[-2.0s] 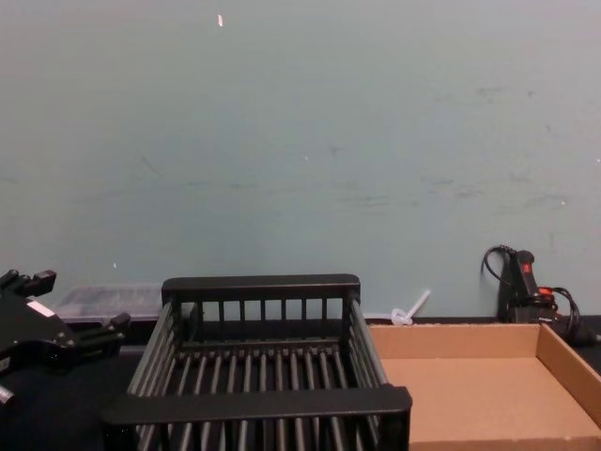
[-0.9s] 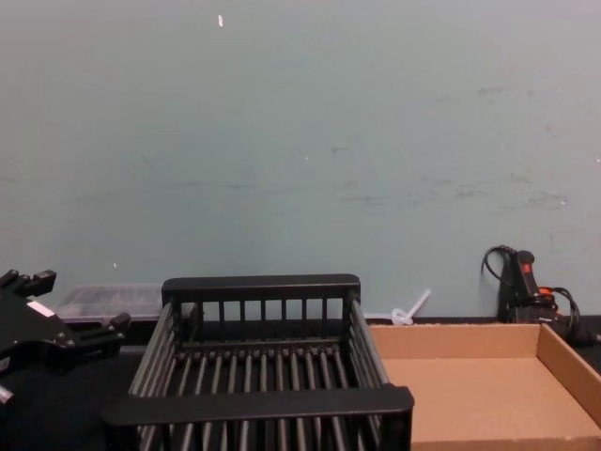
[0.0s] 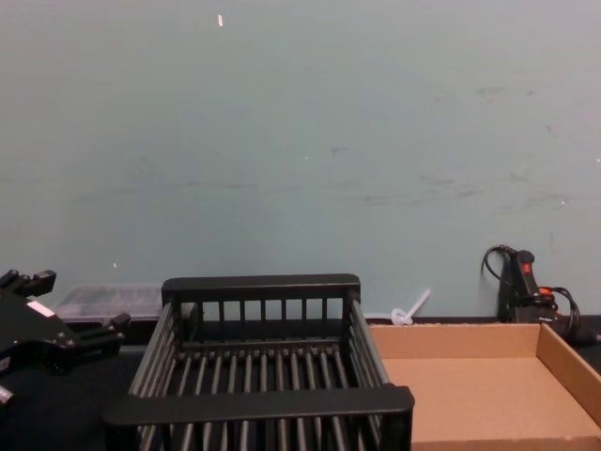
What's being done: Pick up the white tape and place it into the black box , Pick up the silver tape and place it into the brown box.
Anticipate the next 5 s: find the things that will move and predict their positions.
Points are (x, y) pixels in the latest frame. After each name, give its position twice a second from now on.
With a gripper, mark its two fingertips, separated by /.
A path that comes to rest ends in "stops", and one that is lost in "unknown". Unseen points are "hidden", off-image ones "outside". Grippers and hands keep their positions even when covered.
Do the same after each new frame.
white tape roll: hidden hidden (595, 448) (540, 396) (484, 343) (417, 321) (353, 319) (325, 325) (322, 338) (317, 399) (316, 414)
right gripper: outside outside outside outside (485, 302)/(492, 295) (440, 300)/(448, 293) (377, 296)/(384, 289) (347, 295)/(357, 288) (341, 297)/(355, 288) (327, 305)/(365, 282) (338, 303)/(390, 274)

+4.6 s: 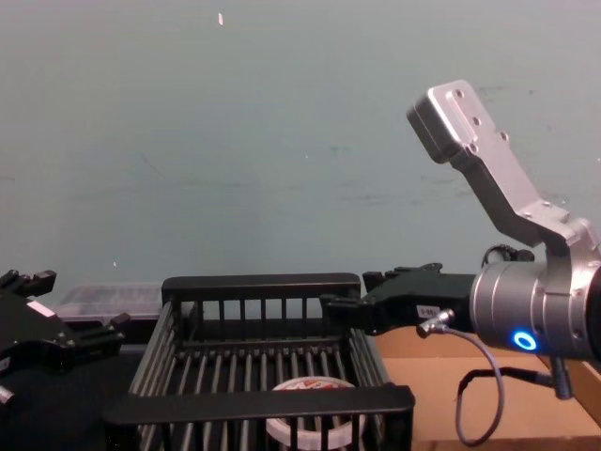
right gripper: (324, 306)/(367, 281) (341, 302)/(396, 272) (359, 299)/(424, 264) (406, 349)/(471, 318) (412, 434)/(471, 429) outside outside outside outside outside outside

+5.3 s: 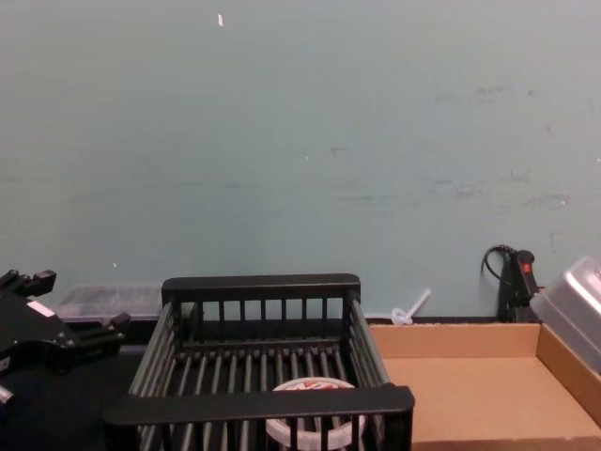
silver tape roll: hidden hidden hidden (492, 371) (495, 373) (499, 393) (501, 412) stops
right gripper: outside (454, 449)/(468, 449) (469, 417)/(482, 415) (493, 362)/(507, 354) (501, 352)/(516, 344) (497, 355)/(522, 343) (483, 359)/(534, 338) (486, 350)/(557, 321) (514, 318)/(594, 285) (546, 340)/(599, 307) (552, 347)/(599, 316)

